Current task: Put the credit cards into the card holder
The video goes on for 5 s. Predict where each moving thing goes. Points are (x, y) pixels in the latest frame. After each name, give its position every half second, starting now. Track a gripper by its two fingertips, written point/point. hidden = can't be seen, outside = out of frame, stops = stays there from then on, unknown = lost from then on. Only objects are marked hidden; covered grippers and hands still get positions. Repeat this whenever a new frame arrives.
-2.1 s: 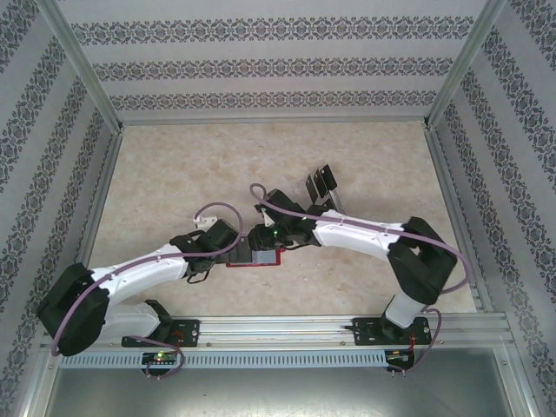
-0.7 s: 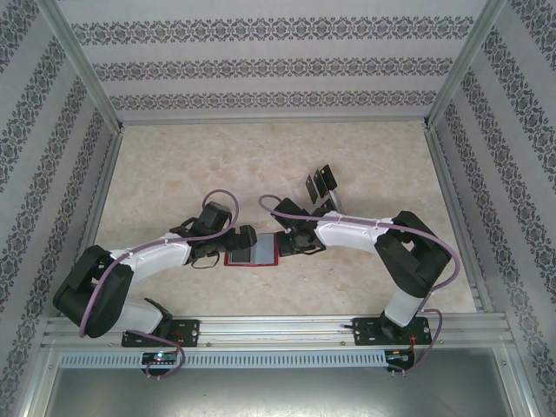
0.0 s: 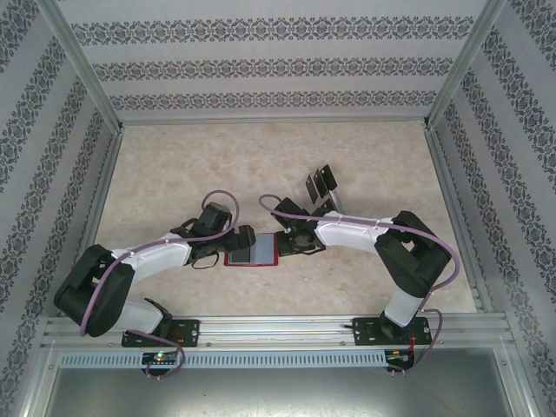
red card holder: (252, 249) (255, 248) (264, 245) stops
robot's left gripper: (224, 244)/(251, 238) (234, 233)/(258, 227) (255, 239)/(278, 235) (265, 239)/(288, 236) (262, 236)/(286, 232) (247, 234)/(273, 229) (228, 210)/(255, 202) (227, 224)/(256, 223) (227, 225)/(255, 225) (231, 230)/(259, 234) (232, 229)/(260, 234)
robot's right gripper: (286, 248)/(286, 248) (285, 247)/(285, 247) (284, 239)/(293, 239) (294, 232)/(305, 232) (293, 233)/(303, 234) (280, 235)/(281, 235) (259, 259)/(260, 259) (266, 258)/(266, 258) (271, 257)/(271, 257) stops

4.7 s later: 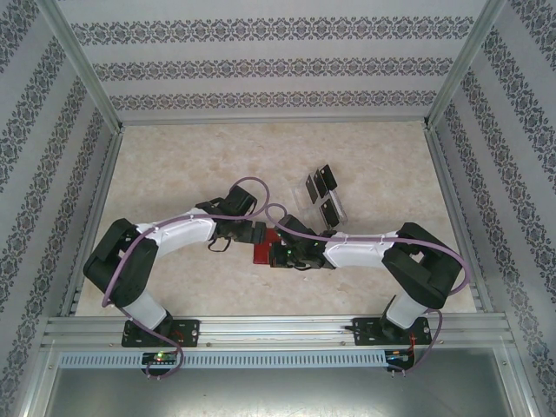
robot's right gripper: (272, 259)/(272, 259) (272, 258)/(272, 258) (281, 236)/(292, 237) (279, 239)/(290, 238) (278, 238)/(284, 237) (276, 239)/(286, 238) (280, 241)/(284, 240) (281, 240)/(284, 240) (280, 241)/(286, 240) (280, 241)/(286, 240) (281, 238)/(281, 238)

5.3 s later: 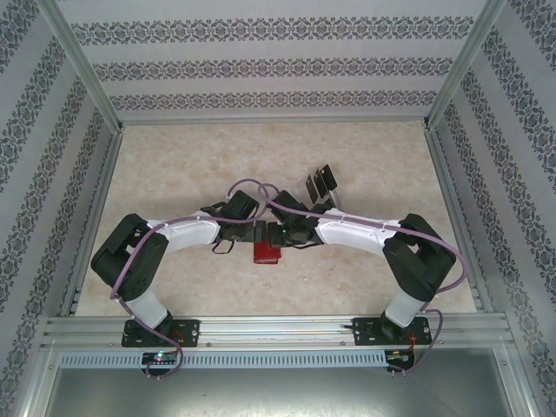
robot's left gripper: (231, 231)/(259, 232) (231, 231)/(259, 232) (231, 231)/(259, 232) (231, 231)/(259, 232) (230, 231)/(258, 232) (217, 234)/(245, 226) (215, 236)/(242, 226) (226, 228)/(254, 227) (227, 253)/(254, 254) (231, 254)/(258, 257) (231, 254)/(259, 259)

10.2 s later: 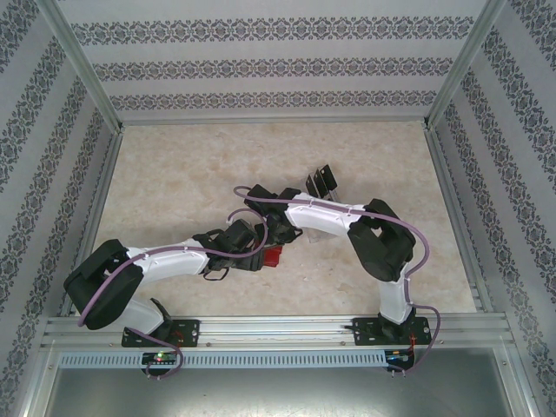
robot's left gripper: (232, 254)/(258, 259) (232, 254)/(258, 259) (232, 254)/(257, 258) (232, 254)/(257, 258) (232, 254)/(257, 258) (232, 254)/(257, 258) (233, 253)/(258, 258) (232, 253)/(259, 258) (219, 207)/(251, 207) (144, 189)/(179, 184) (158, 208)/(188, 207)
robot's right gripper: (270, 245)/(271, 245) (269, 246)/(269, 246) (270, 247)/(270, 247) (271, 247)/(271, 247) (271, 247)/(272, 247) (272, 247)/(273, 247) (271, 245)/(274, 245) (266, 224)/(279, 226) (315, 158)/(342, 168) (377, 188)/(408, 197) (365, 192)/(395, 195)

